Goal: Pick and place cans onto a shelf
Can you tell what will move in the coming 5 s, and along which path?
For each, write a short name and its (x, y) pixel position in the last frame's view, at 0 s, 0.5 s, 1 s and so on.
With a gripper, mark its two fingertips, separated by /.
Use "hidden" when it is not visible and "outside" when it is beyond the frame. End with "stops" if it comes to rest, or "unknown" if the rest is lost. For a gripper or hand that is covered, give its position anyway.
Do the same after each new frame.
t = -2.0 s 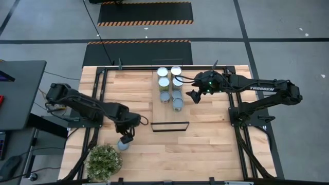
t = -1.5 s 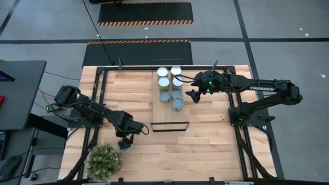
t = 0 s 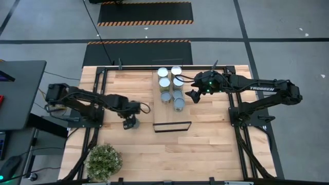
small tin can: (134, 123) (135, 124) (136, 124) (136, 124) hidden (151, 109) (160, 112) (160, 112) (160, 113) (160, 113) (164, 109)
robot's left gripper: (129, 113)/(131, 122) (127, 117)/(128, 126) (130, 120)/(133, 130) (136, 118)/(139, 128) (137, 117)/(139, 126) (149, 104)/(152, 113) (160, 107)/(162, 115) (161, 105)/(164, 116) (158, 103)/(159, 115) (155, 104)/(156, 116) (158, 99)/(161, 111)

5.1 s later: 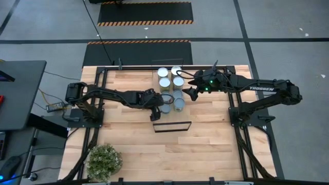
robot's left gripper: (158, 99)/(161, 111) (152, 95)/(155, 107) (143, 87)/(147, 96) (133, 90)/(137, 93) (126, 89)/(128, 89) (127, 92)/(127, 92) stops
robot's right gripper: (182, 90)/(188, 83) (184, 89)/(189, 82) (190, 92)/(193, 86) (197, 90)/(200, 86) (202, 89)/(204, 86) (201, 92)/(202, 91) (201, 94)/(203, 93) (200, 100)/(204, 90) stops

